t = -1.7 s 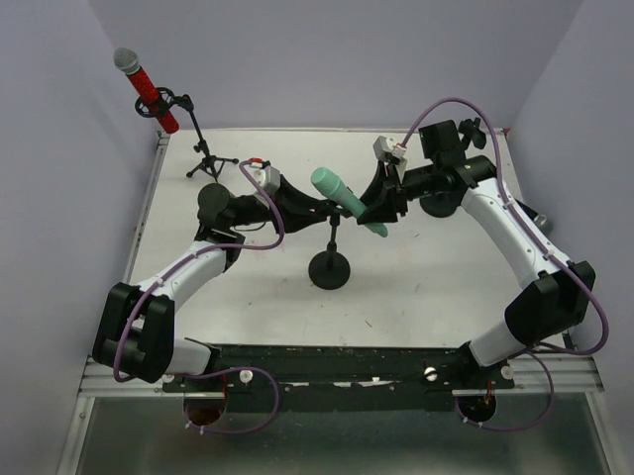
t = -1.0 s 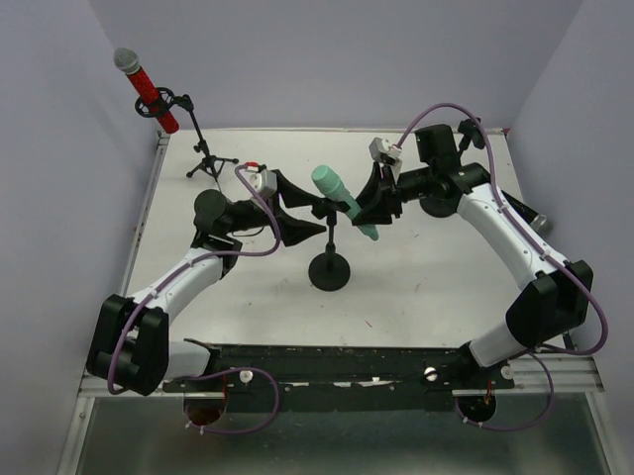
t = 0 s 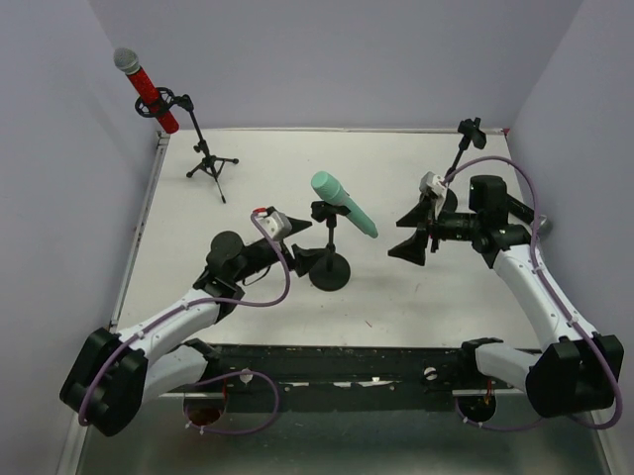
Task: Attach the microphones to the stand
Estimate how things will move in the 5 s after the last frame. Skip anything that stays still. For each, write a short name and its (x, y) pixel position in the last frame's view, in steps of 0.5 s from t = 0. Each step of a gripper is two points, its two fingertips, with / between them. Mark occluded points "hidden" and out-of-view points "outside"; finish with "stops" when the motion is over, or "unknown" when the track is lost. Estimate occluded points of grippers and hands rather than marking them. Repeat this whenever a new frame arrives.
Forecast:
mint green microphone: (343, 203) (340, 200) (337, 198) (292, 176) (204, 141) (170, 134) (171, 136) stops
black round-base microphone stand: (330, 250) (326, 248) (323, 247) (284, 229) (211, 200) (186, 196) (188, 197) stops
robot's left gripper: (312, 222)/(328, 247) (327, 221)/(339, 234) (337, 228)/(338, 229) (294, 199)/(295, 200) (206, 174)/(208, 174) (177, 168)/(178, 168) (168, 171)/(188, 170) (149, 202)/(183, 193) (222, 213)/(252, 220) (232, 217)/(261, 229) (232, 217)/(261, 229)
robot's right gripper: (389, 250)/(396, 223) (391, 247)/(400, 219) (391, 247)/(400, 220) (391, 247)/(400, 220) (391, 248)/(399, 220) (391, 248)/(399, 221) (391, 249)/(398, 221) (396, 247)/(404, 220) (426, 195)/(452, 169) (467, 163)/(501, 159) (465, 146)/(491, 141)

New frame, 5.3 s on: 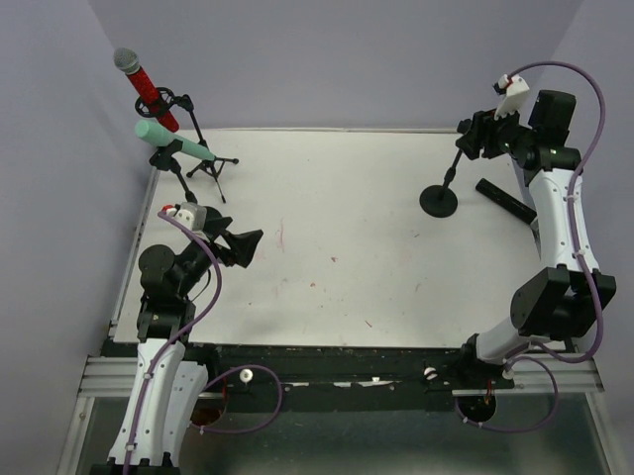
black round-base microphone stand: (450, 175) (450, 175) (400, 210) (350, 244) stops
black microphone with silver head: (515, 207) (515, 207) (515, 207) (515, 207) hidden (515, 207) (515, 207) (515, 207) (513, 211) (492, 203) (471, 167)
robot's left gripper: (233, 217)/(261, 229) (235, 218)/(262, 230) (241, 217)/(267, 233) (245, 219)/(270, 237) (246, 219)/(271, 238) (246, 219)/(271, 240) (247, 220)/(271, 241) (247, 219)/(271, 240) (248, 219)/(271, 240) (251, 222)/(272, 241) (302, 207)/(316, 240)
robot's right gripper: (457, 142)/(478, 135) (469, 139)/(473, 137) (402, 164)/(404, 160) (359, 210)/(359, 205) (377, 225)/(379, 191) (433, 180)/(458, 154) (472, 200)/(496, 182) (482, 198)/(498, 182) (481, 200)/(490, 191) (468, 180)/(478, 172) (466, 138)/(478, 131)

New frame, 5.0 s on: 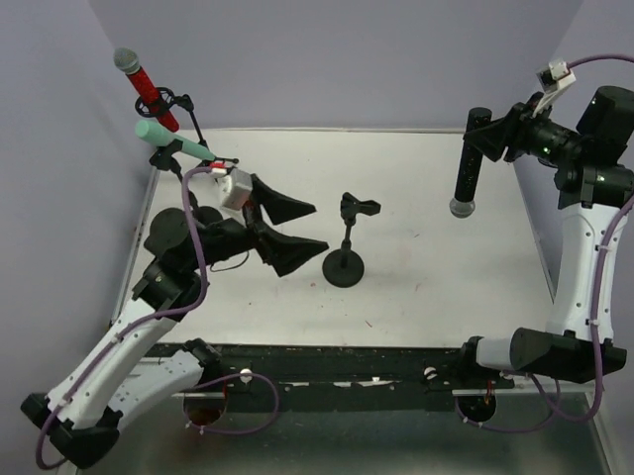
black microphone with silver head: (470, 164) (461, 172) (456, 180) (450, 189) (414, 204) (373, 220) (334, 269) (342, 327) (356, 323) stops
robot's left gripper: (312, 206)/(325, 240) (409, 188)/(430, 215) (426, 192)/(450, 214) (441, 209)/(454, 219) (434, 210)/(441, 216) (376, 212)/(380, 217) (322, 297)/(324, 302) (331, 341)/(336, 342) (344, 336)/(350, 335) stops
robot's right gripper: (465, 134)/(477, 128) (458, 137)/(461, 135) (457, 139)/(458, 139) (456, 142)/(456, 142) (455, 147)/(455, 146) (451, 165)/(463, 138) (435, 242)/(444, 202) (415, 292)/(411, 252) (396, 329)/(378, 291) (378, 332)/(364, 311) (377, 328)/(367, 312)

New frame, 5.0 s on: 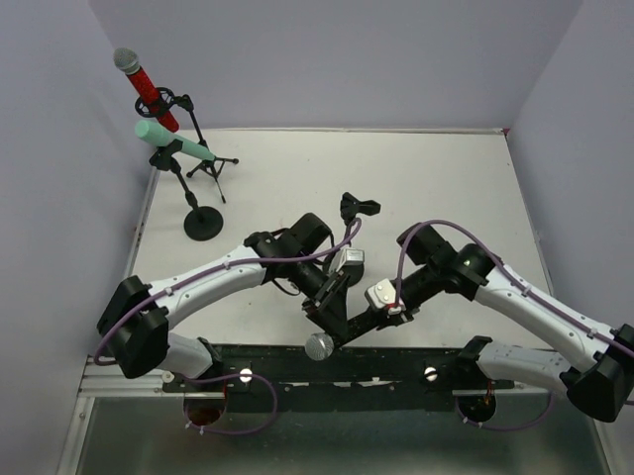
black microphone with silver head: (357, 326) (366, 323) (357, 239) (379, 185) (385, 188) stops
robot's left gripper: (342, 337)/(348, 336) (318, 296)/(327, 310) (292, 239)/(310, 277) (318, 198)/(334, 237) (346, 193)/(352, 229) (349, 192)/(354, 223) (350, 189)/(354, 221) (350, 188)/(353, 223) (349, 188)/(350, 222) (352, 192)/(352, 216) (351, 196)/(351, 214)
robot's right gripper: (377, 328)/(367, 312) (387, 329)/(380, 312) (380, 263)/(377, 245) (396, 212)/(398, 198) (397, 220)/(397, 206) (397, 222)/(396, 208) stops

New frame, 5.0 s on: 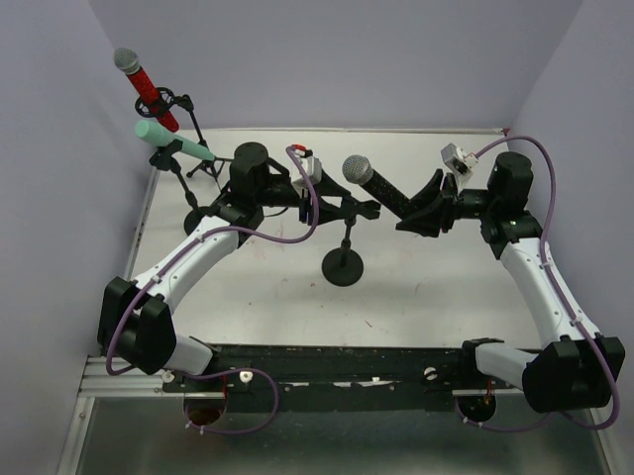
black round-base microphone stand: (347, 245) (347, 246) (346, 246) (344, 246) (343, 245) (342, 248) (339, 252) (337, 256) (337, 256) (336, 255) (316, 216)
black microphone with silver head: (386, 191) (381, 198) (374, 204) (369, 205) (367, 202) (366, 202) (366, 208) (359, 205) (359, 204) (358, 202) (329, 158)
robot's left gripper: (351, 196)/(351, 214) (348, 206)/(348, 214) (345, 205)/(346, 214) (341, 203)/(344, 212) (342, 202)/(346, 210) (339, 202)/(345, 211) (337, 203)/(352, 233) (316, 228)/(332, 259) (325, 233)/(338, 254) (346, 233)/(347, 236) (326, 206)/(326, 206)
robot's right gripper: (397, 224)/(395, 211) (392, 230)/(391, 218) (382, 237)/(380, 224) (365, 240)/(362, 228) (357, 237)/(355, 225) (352, 236)/(351, 224) (352, 240)/(352, 216) (367, 237)/(370, 209) (383, 232)/(389, 205) stops

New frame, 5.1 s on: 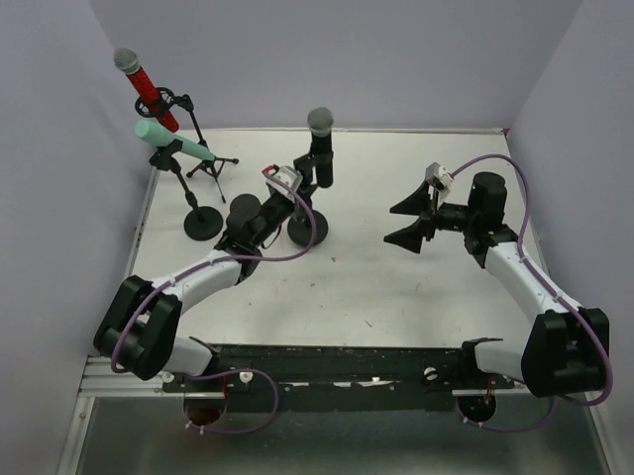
black round-base microphone stand: (310, 206) (275, 162) (264, 159) (260, 162) stops
black microphone with silver head: (322, 146) (281, 100) (266, 97) (258, 99) stops
robot's left gripper: (314, 181)/(314, 181) (274, 130)/(274, 130) (263, 136)/(264, 136) (246, 139)/(272, 146) (236, 162)/(268, 168) (231, 182)/(264, 199) (226, 232)/(258, 250) (219, 232)/(253, 248) stops
robot's right gripper: (385, 237)/(390, 210) (384, 240)/(389, 214) (384, 240)/(389, 215) (386, 239)/(392, 215) (393, 236)/(400, 211) (419, 206)/(444, 189) (445, 198)/(480, 191) (450, 204)/(484, 204) stops

